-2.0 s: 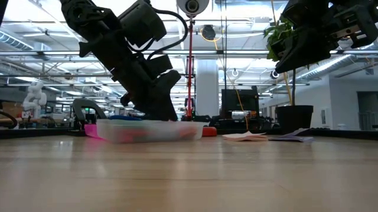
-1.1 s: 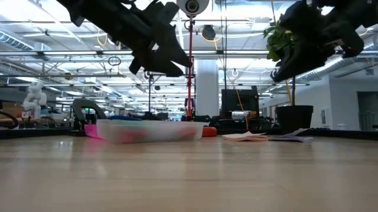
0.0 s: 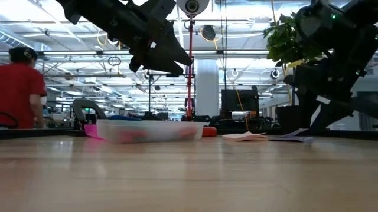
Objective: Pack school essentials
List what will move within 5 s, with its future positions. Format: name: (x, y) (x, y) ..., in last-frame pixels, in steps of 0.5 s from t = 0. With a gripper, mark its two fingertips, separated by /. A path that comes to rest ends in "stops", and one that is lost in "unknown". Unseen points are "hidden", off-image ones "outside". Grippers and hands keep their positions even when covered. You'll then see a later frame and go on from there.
purple sticky note pad: (291, 137) (292, 137) (287, 130) (268, 116) (261, 101) (257, 85) (254, 77) (253, 84) (255, 84) (261, 82) (263, 80)
robot's left gripper: (183, 70)/(191, 63) (183, 70)/(191, 63) (183, 71)/(191, 63) (183, 70)/(191, 63) (200, 66)/(206, 64) (238, 60)/(244, 71) (244, 67)/(247, 75) (242, 51)/(248, 67) (234, 62)/(236, 77) (237, 68)/(238, 76) (248, 63)/(249, 65)
robot's right gripper: (305, 136)/(296, 130) (296, 136)/(295, 135) (283, 122)/(283, 122) (265, 99)/(265, 99) (258, 83)/(258, 83) (258, 66)/(258, 66) (257, 62)/(257, 62) (257, 62)/(257, 62) (257, 62)/(257, 62) (254, 55)/(254, 55) (254, 55)/(254, 55)

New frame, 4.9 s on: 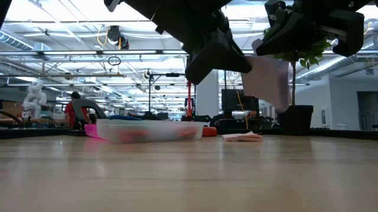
purple sticky note pad: (266, 81) (249, 79) (218, 78) (180, 83) (170, 95) (168, 110) (170, 116) (173, 119) stops
robot's left gripper: (247, 61)/(249, 66) (239, 68)/(239, 68) (208, 69)/(208, 70) (166, 71)/(166, 72) (167, 92)/(167, 92) (163, 96)/(163, 97) (160, 106)/(163, 110) (161, 112)/(166, 117) (171, 100)/(177, 102) (180, 113)/(182, 113) (188, 88)/(188, 88)
robot's right gripper: (254, 55)/(254, 55) (264, 64)/(260, 61) (264, 66)/(254, 59) (264, 64)/(257, 57) (268, 54)/(262, 49) (270, 53)/(264, 49) stops

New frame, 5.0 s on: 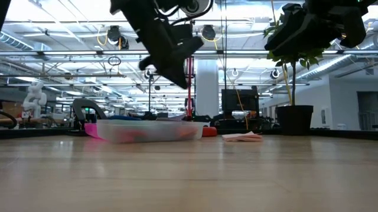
robot's left gripper: (188, 88)/(188, 88) (180, 115)/(180, 115) (189, 110)/(190, 110) (214, 72)/(215, 71) (225, 77)/(225, 77) (239, 91)/(240, 91) (236, 95)/(237, 95) (234, 97)/(235, 97) (234, 97)/(235, 97) (234, 97)/(235, 97) (239, 97)/(241, 97)
robot's right gripper: (272, 56)/(265, 51) (272, 55)/(265, 51) (275, 65)/(268, 60) (279, 83)/(269, 78) (284, 113)/(274, 105) (271, 116)/(261, 109) (264, 137)/(259, 133) (257, 141)/(252, 135) (258, 143)/(252, 135) (257, 141)/(257, 141) (256, 132)/(256, 132)

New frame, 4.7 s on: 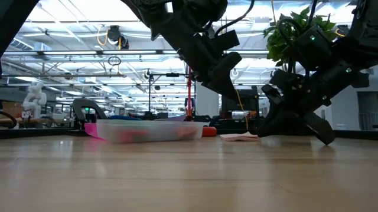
pink sticky note pad: (240, 137) (242, 137) (244, 137) (243, 138) (241, 139) (239, 139) (242, 141) (246, 142) (249, 140) (253, 134) (251, 129)
robot's left gripper: (234, 97)/(235, 97) (241, 111)/(246, 114) (247, 120)/(255, 125) (239, 129)/(246, 135) (235, 114)/(241, 119) (227, 116)/(231, 122) (231, 125)/(234, 133) (228, 130)/(227, 143) (229, 126)/(229, 140) (235, 115)/(236, 130) (232, 105)/(235, 119)
robot's right gripper: (257, 140)/(257, 140) (257, 127)/(257, 127) (257, 120)/(257, 120) (257, 120)/(257, 120) (253, 121)/(253, 121) (246, 143)/(246, 143) (259, 155)/(259, 155) stops

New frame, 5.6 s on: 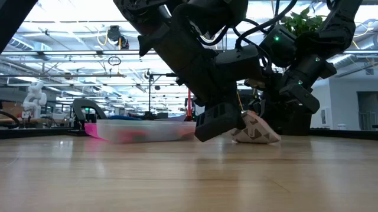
pink sticky note pad: (254, 129) (248, 72) (196, 28) (170, 29) (161, 60) (153, 91) (157, 99) (160, 107) (163, 114) (164, 120) (162, 120)
robot's left gripper: (243, 120)/(244, 124) (239, 66)/(239, 66) outside (164, 23)/(164, 24) (162, 63)/(162, 63) (150, 84)/(150, 84) (153, 92)/(153, 93) (156, 103)/(157, 105) (154, 104)/(156, 110) (150, 96)/(153, 105) (173, 84)/(176, 84)
robot's right gripper: (259, 154)/(259, 154) (271, 116)/(265, 115) (280, 76)/(273, 79) (275, 69)/(269, 72) (272, 65)/(266, 69) stops

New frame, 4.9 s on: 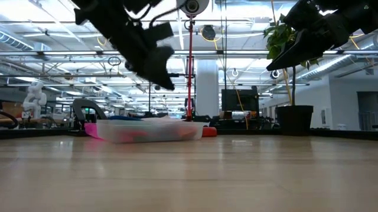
robot's left gripper: (170, 89)/(174, 91) (172, 47)/(173, 47) (129, 16)/(129, 16) (109, 17)/(108, 17) (98, 30)/(98, 30) (98, 33)/(98, 33) (99, 32)/(99, 32) (99, 30)/(98, 29) (101, 33)/(101, 33) stops
robot's right gripper: (273, 66)/(267, 70) (271, 66)/(266, 69) (263, 42)/(262, 42) (280, 41)/(280, 41) (290, 68)/(290, 68) (291, 64)/(291, 64) (294, 60)/(294, 60) (295, 58)/(295, 58) (296, 51)/(296, 51) (294, 59)/(294, 59) (294, 68)/(294, 68)

